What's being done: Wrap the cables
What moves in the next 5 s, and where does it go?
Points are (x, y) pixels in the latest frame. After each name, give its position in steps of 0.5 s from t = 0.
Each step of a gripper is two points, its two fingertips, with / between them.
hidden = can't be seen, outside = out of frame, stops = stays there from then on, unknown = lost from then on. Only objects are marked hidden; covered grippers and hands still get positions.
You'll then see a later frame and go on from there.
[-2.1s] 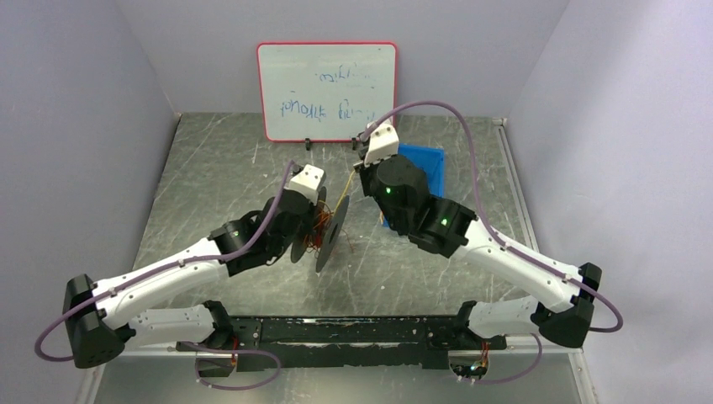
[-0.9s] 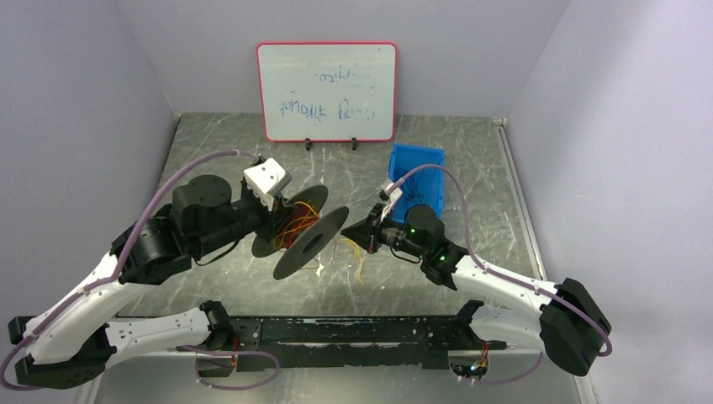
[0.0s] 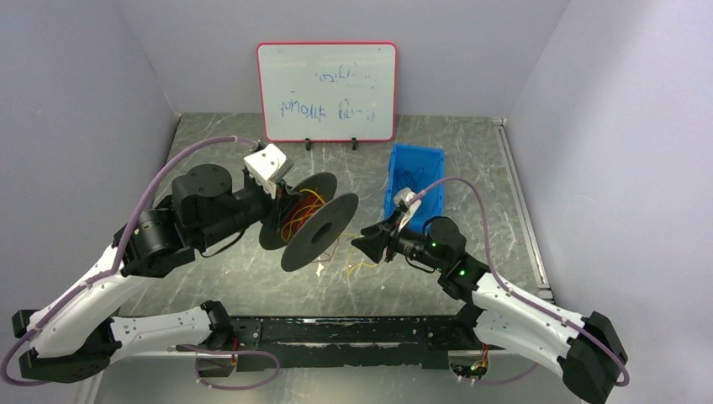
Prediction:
black cable spool: (309, 221) (303, 201) (304, 190) (302, 194) (301, 198) (298, 200) (297, 200) (309, 180) (312, 153) (317, 145) (316, 159)
yellow cable: (315, 224) (310, 207) (311, 197) (310, 201) (308, 205) (305, 206) (304, 206) (312, 194) (316, 180) (322, 193) (319, 200)
robot's left gripper: (302, 194)/(303, 194) (291, 173)/(292, 174) (290, 161)/(291, 161) (290, 166)/(291, 167) (287, 170)/(288, 170) (283, 170)/(284, 171) (283, 170)/(284, 171) (292, 153)/(293, 153) (293, 122)/(294, 122) (305, 119)/(306, 119) (300, 136)/(301, 136)
robot's right gripper: (353, 240)/(360, 231) (366, 247)/(379, 235) (365, 259)/(377, 245) (352, 265)/(362, 245) (345, 253)/(352, 238) (345, 253)/(350, 241) (344, 253)/(344, 253) (349, 278)/(349, 278) (327, 299)/(327, 299) (309, 312)/(309, 312) (301, 283)/(301, 283)

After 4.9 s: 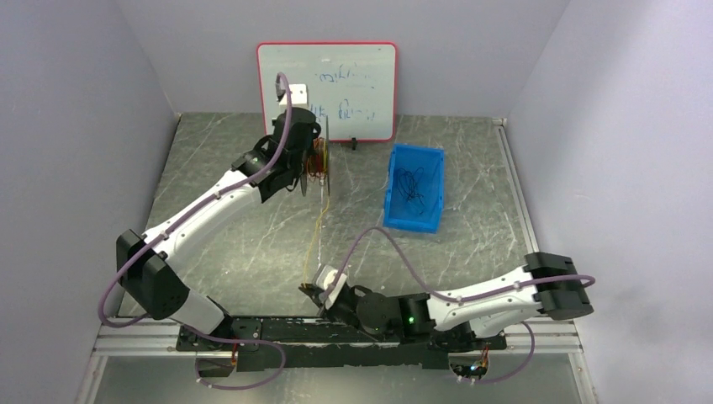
black cable spool: (316, 157) (312, 177) (316, 188) (314, 214) (313, 227) (309, 230) (307, 225) (314, 220) (335, 208) (343, 196) (343, 196)
yellow cable: (319, 201) (319, 194) (320, 197) (323, 208) (327, 197) (317, 211) (306, 215) (310, 211) (323, 202) (329, 197) (332, 201)
robot's left gripper: (301, 134)/(302, 134) (297, 156)/(298, 156) (301, 166)/(302, 166) (308, 193)/(309, 193) (305, 208)/(306, 208) (300, 210)/(301, 210) (294, 199)/(295, 199) (300, 191)/(300, 191) (312, 181)/(312, 181) (315, 173)/(316, 173) (314, 183)/(314, 183)
robot's right gripper: (301, 287)/(301, 287) (327, 240)/(327, 240) (347, 217)/(347, 217) (343, 169)/(343, 169) (354, 145)/(354, 145) (367, 165)/(367, 165) (355, 209)/(355, 209) (349, 233)/(349, 233) (344, 247)/(344, 247) (335, 247)/(335, 247) (335, 247)/(335, 247)

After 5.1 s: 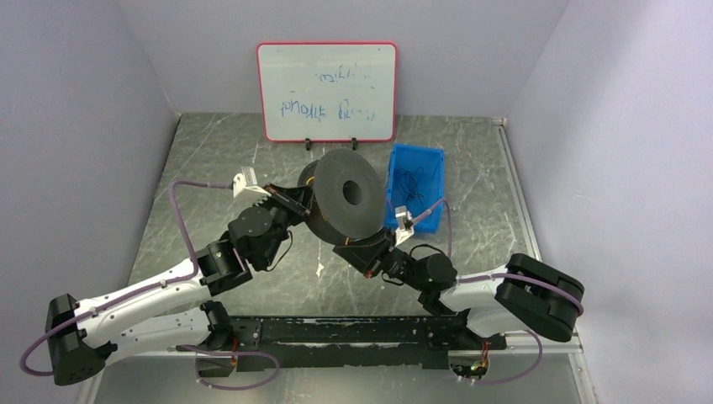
black cable spool: (342, 198) (346, 193) (344, 199) (345, 207) (349, 219) (353, 222) (356, 220) (345, 220) (323, 222) stops
yellow cable: (333, 203) (342, 203) (340, 211) (341, 220) (343, 231) (348, 233) (352, 232) hidden hidden hidden hidden
robot's left gripper: (313, 186)/(313, 185) (315, 188)/(316, 187) (319, 194)/(319, 194) (318, 213)/(319, 213) (325, 227)/(325, 227) (332, 228)/(333, 227) (336, 236)/(340, 234) (343, 257)/(351, 254) (343, 277)/(354, 277) (334, 276)/(348, 277) (324, 231)/(342, 234)
robot's right gripper: (334, 247)/(334, 247) (333, 234)/(333, 234) (334, 230)/(334, 230) (332, 238)/(332, 238) (337, 249)/(337, 249) (342, 246)/(342, 246) (345, 241)/(345, 241) (350, 241)/(350, 241) (337, 247)/(338, 247) (330, 254)/(338, 248) (327, 264)/(338, 255)

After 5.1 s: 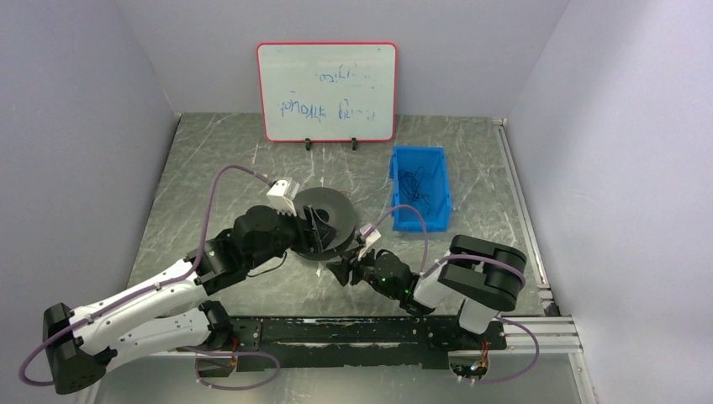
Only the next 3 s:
robot's left gripper: (319, 226)/(338, 229) (302, 224)/(325, 228) (286, 209)/(316, 212) (264, 185)/(297, 185) (247, 185)/(280, 183) (241, 191)/(275, 190) (236, 188)/(270, 191)
robot's right gripper: (328, 264)/(339, 254) (337, 258)/(350, 249) (353, 221)/(372, 213) (379, 181)/(404, 177) (409, 187)/(435, 189) (414, 195)/(447, 201) (424, 194)/(456, 200)

